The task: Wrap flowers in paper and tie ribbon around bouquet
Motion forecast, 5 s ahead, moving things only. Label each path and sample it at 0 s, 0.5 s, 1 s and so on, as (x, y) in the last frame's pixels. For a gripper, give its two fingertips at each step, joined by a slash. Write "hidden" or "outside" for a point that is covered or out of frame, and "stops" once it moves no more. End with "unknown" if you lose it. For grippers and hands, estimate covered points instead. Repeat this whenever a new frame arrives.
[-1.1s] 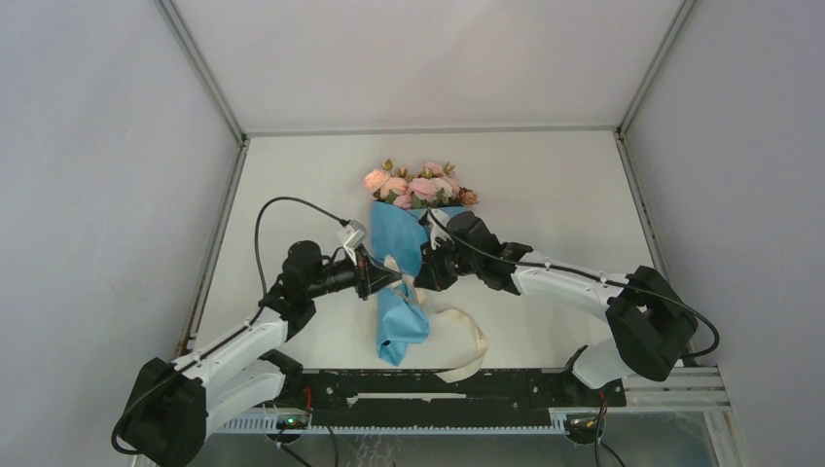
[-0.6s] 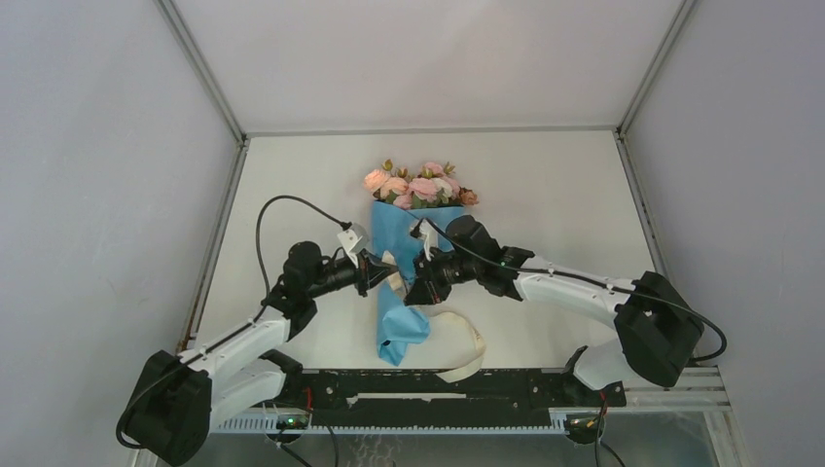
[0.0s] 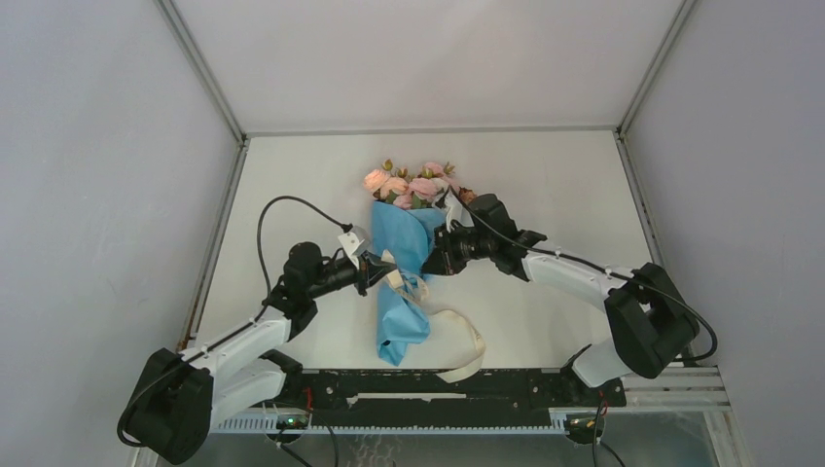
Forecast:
robot's right gripper: (421, 269)/(422, 269) (409, 233)/(409, 233) (407, 272)/(407, 272) (402, 289)/(403, 287) (395, 289)/(398, 284) (392, 297)/(397, 289) (393, 288)/(396, 284) (395, 286)/(397, 284) (400, 294)/(403, 291) (400, 298)/(400, 298) (407, 270)/(407, 270)

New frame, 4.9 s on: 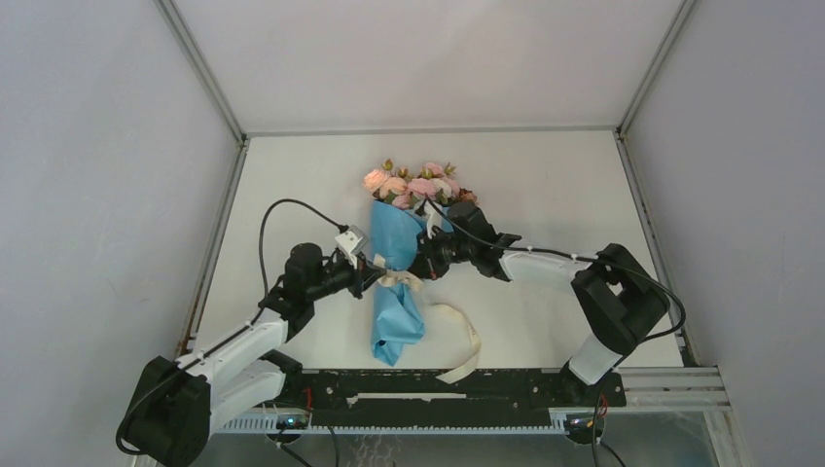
cream ribbon: (434, 317) (428, 313) (421, 306) (414, 298) (411, 297) (409, 295) (408, 295) (411, 296) (414, 297) stops
robot's left gripper: (385, 270)/(385, 270) (375, 269)/(375, 269) (359, 269)/(359, 269) (352, 263)/(352, 263) (345, 270)/(345, 270) (344, 262)/(344, 262) (345, 263)/(345, 263) (344, 262)/(344, 262) (342, 267)/(342, 267) (342, 274)/(342, 274) (341, 274)/(344, 273)
robot's right gripper: (406, 275)/(406, 275) (415, 259)/(415, 259) (442, 283)/(442, 283) (467, 305)/(467, 305) (474, 301)/(474, 301) (465, 309)/(471, 309) (431, 308)/(441, 305) (436, 310)/(436, 310) (459, 311)/(459, 311) (469, 308)/(469, 308) (471, 305)/(474, 306)

